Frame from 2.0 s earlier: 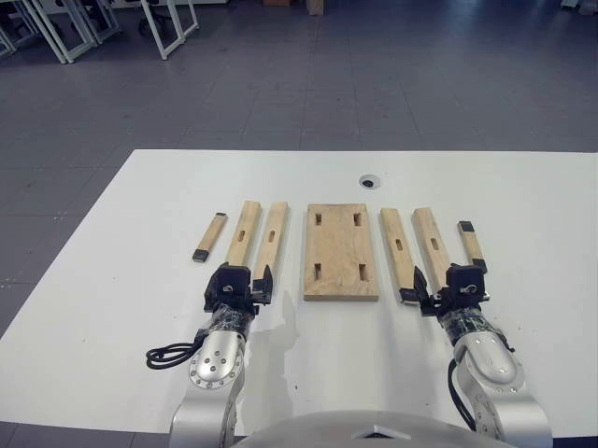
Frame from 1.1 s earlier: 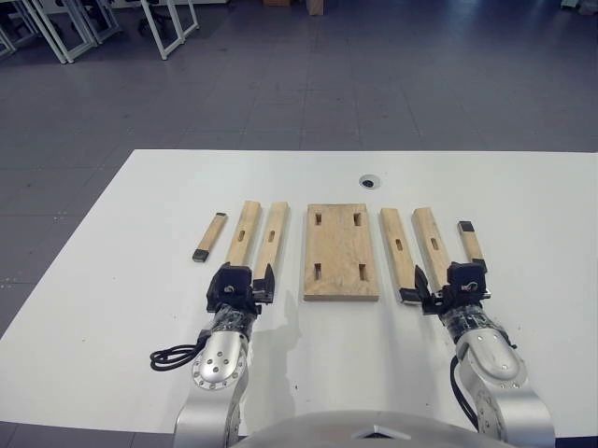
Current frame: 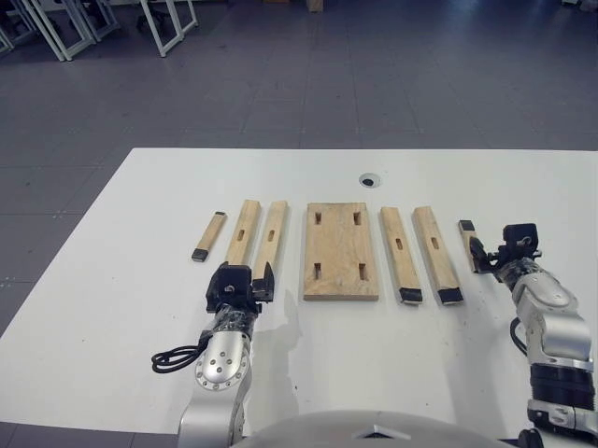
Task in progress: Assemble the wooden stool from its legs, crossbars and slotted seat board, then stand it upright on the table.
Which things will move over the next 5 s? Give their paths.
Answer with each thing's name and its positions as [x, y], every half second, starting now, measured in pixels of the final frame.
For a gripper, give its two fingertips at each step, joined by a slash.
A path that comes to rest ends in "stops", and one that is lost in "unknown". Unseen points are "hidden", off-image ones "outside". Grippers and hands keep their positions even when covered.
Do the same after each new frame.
short wooden crossbar: [472, 246] [472, 246] [459, 245] [431, 202] [341, 203] [320, 217] [326, 216] [333, 216] [278, 211] [224, 207] [226, 211]
left gripper: [226, 261]/[268, 261] [224, 259]/[266, 259] [225, 258]/[267, 258] [261, 208]/[292, 206] [307, 198]/[322, 189] [319, 196]/[333, 187] [327, 195]/[337, 188] [335, 194]/[342, 189] [270, 183]/[282, 184] [206, 172]/[222, 180] [212, 178]/[228, 186]
right gripper: [471, 237]/[507, 232] [462, 253]/[494, 248] [457, 255]/[474, 250] [427, 217]/[444, 210] [342, 220]/[357, 209] [321, 234]/[337, 222] [324, 233]/[342, 220] [326, 232]/[347, 218] [346, 250]/[380, 234] [366, 267]/[413, 249] [367, 265]/[413, 248]

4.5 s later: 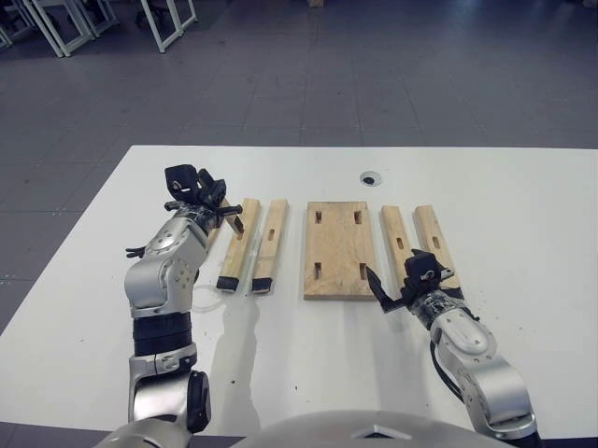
short wooden crossbar: [224, 207] [226, 211] [228, 215] [230, 218] [227, 225] [227, 233] stops
wooden stool leg: [239, 245] [240, 246] [241, 247] [242, 249] [240, 255] [243, 262] [251, 262] [245, 262] stops
left gripper: [206, 172]/[222, 180] [212, 178]/[228, 186] [218, 184]/[233, 191] [223, 190]/[237, 197] [218, 198]/[232, 204] [216, 206]/[230, 211] [225, 205]/[242, 211] [212, 194]/[238, 199] [197, 165]/[231, 169] [184, 129]/[226, 133] [184, 120]/[229, 122]
right gripper: [366, 267]/[413, 249] [367, 265]/[413, 248] [367, 264]/[414, 246] [367, 262]/[414, 244] [367, 261]/[414, 243] [366, 260]/[413, 242] [366, 257]/[413, 240] [366, 256]/[414, 238] stops

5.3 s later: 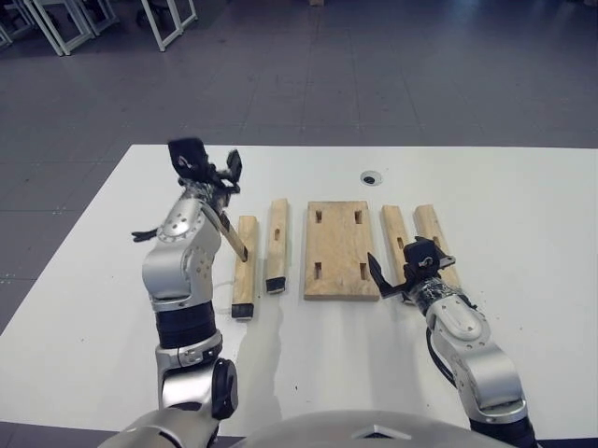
short wooden crossbar: [232, 235] [232, 236] [232, 237] [232, 237] [231, 233] [282, 147] [325, 96] [333, 107] [335, 120] [351, 122] [363, 130]
wooden stool leg: [245, 266] [245, 267] [246, 268] [245, 268] [244, 264] [317, 185] [379, 135] [389, 145] [392, 159] [404, 166] [412, 174]
left gripper: [193, 147]/[235, 149] [204, 243]/[256, 245] [214, 298]/[266, 300] [220, 291]/[257, 293] [227, 284]/[252, 285] [295, 224]/[312, 222] [342, 194]/[356, 191] [340, 206]/[356, 206] [335, 218]/[350, 222] [294, 199]/[311, 195] [273, 203]/[287, 201]
right gripper: [368, 252]/[416, 236] [372, 257]/[420, 241] [376, 258]/[425, 243] [378, 255]/[428, 239] [386, 245]/[436, 234] [376, 177]/[401, 184] [366, 136]/[365, 156] [365, 150]/[360, 167] [363, 174]/[364, 180] [376, 179]/[375, 184] [384, 187]/[383, 190]

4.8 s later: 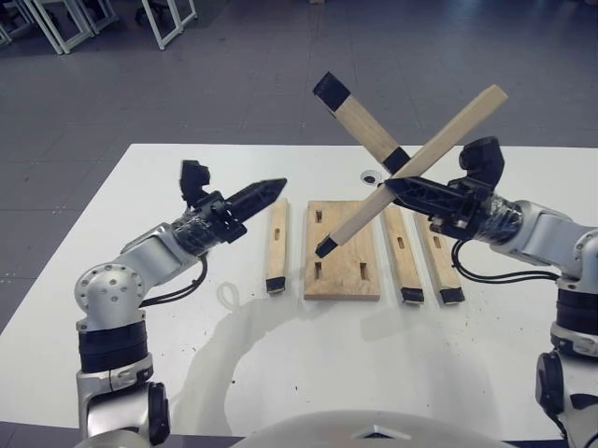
short wooden crossbar: [361, 122] [365, 141] [370, 160] [363, 199] [372, 214] [364, 215] [351, 213] stops
wooden stool leg: [411, 171] [414, 178] [416, 186] [405, 217] [412, 237] [403, 234] [392, 226] [387, 223] [388, 222] stops
slotted wooden seat board: [339, 251] [329, 271] [320, 291] [315, 305] [315, 305] [316, 301] [316, 297] [318, 295] [319, 295] [320, 296] [325, 300]
left gripper: [270, 188]/[287, 179] [276, 225]/[286, 234] [283, 262]/[285, 288] [275, 265]/[278, 298] [273, 264]/[278, 297] [274, 264]/[280, 296] [276, 263]/[283, 296] [275, 264]/[285, 296] [273, 265]/[286, 297] [271, 267]/[288, 298] [267, 274]/[293, 305]
right gripper: [384, 182]/[381, 187] [384, 194]/[386, 195] [385, 206]/[391, 203] [377, 237]/[388, 230] [382, 256]/[392, 247] [375, 255]/[387, 244] [366, 250]/[379, 236] [378, 197]/[418, 185] [406, 112]/[489, 104] [434, 26]/[560, 24] [452, 74]/[552, 68]

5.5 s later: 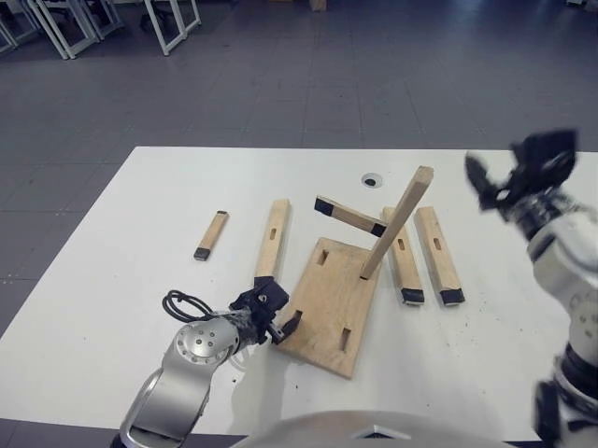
short wooden crossbar: [351, 217] [344, 217] [336, 217] [335, 217] [335, 217] [335, 217] [335, 217] [335, 217] [335, 217] [328, 218] [319, 223]
wooden stool leg: [397, 222] [390, 217] [383, 213] [381, 212] [381, 212] [381, 212] [381, 212] [381, 212] [382, 212] [374, 210] [361, 206]
slotted wooden seat board: [332, 305] [333, 306] [335, 306] [335, 306] [335, 306] [335, 306] [335, 306] [335, 306] [335, 306] [338, 308] [345, 311]
wooden stool leg: [436, 255] [436, 255] [436, 255] [477, 196] [491, 141] [356, 167] [301, 185] [283, 180] [253, 172] [247, 180] [241, 202]
left gripper: [263, 284]/[300, 315] [269, 261]/[305, 283] [275, 238]/[311, 252] [284, 232]/[316, 241] [297, 226]/[323, 232] [315, 205]/[337, 204] [329, 192]/[341, 187] [319, 178]/[315, 171] [289, 166]/[287, 159] [286, 180]/[290, 174] [276, 201]/[281, 201]
right gripper: [468, 155]/[523, 144] [452, 210]/[497, 202] [436, 264]/[470, 261] [467, 227]/[498, 229] [483, 188]/[512, 191] [394, 233]/[412, 220] [354, 256]/[368, 235] [363, 287]/[378, 263] [368, 333]/[388, 307] [363, 337]/[387, 305] [385, 331]/[401, 291]

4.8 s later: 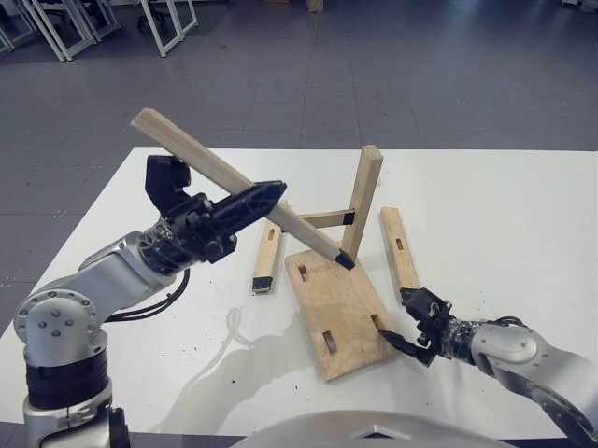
short wooden crossbar: [318, 221] [320, 225] [321, 230] [321, 231] [318, 223] [317, 217] [319, 217] [320, 215] [324, 212] [326, 212] [329, 213]
wooden stool leg: [361, 205] [363, 207] [360, 207] [358, 206] [355, 200] [354, 195] [357, 195] [359, 193] [363, 190] stops
slotted wooden seat board: [342, 310] [350, 313] [356, 313] [358, 311] [353, 303] [352, 296] [352, 295] [352, 292] [354, 288] stops
wooden stool leg: [243, 189] [238, 223] [257, 238] [268, 245] [269, 237] [273, 228] [277, 226] [279, 224] [285, 219] [287, 218] [290, 217]
left gripper: [282, 189]/[286, 184] [266, 219]/[274, 227] [281, 234]/[292, 245] [289, 241]/[302, 254] [287, 233]/[303, 246] [289, 227]/[305, 238] [291, 227]/[309, 239] [293, 225]/[311, 237] [297, 220]/[315, 232] [298, 220]/[316, 232] [301, 218]/[320, 231]
right gripper: [380, 331]/[401, 290] [392, 331]/[402, 292] [401, 323]/[415, 289] [406, 317]/[422, 286] [403, 314]/[414, 287] [400, 310]/[405, 289] [397, 309]/[405, 289] [380, 275]/[393, 257] [331, 184]/[346, 175] [308, 198]/[322, 189] [400, 229]/[410, 219]

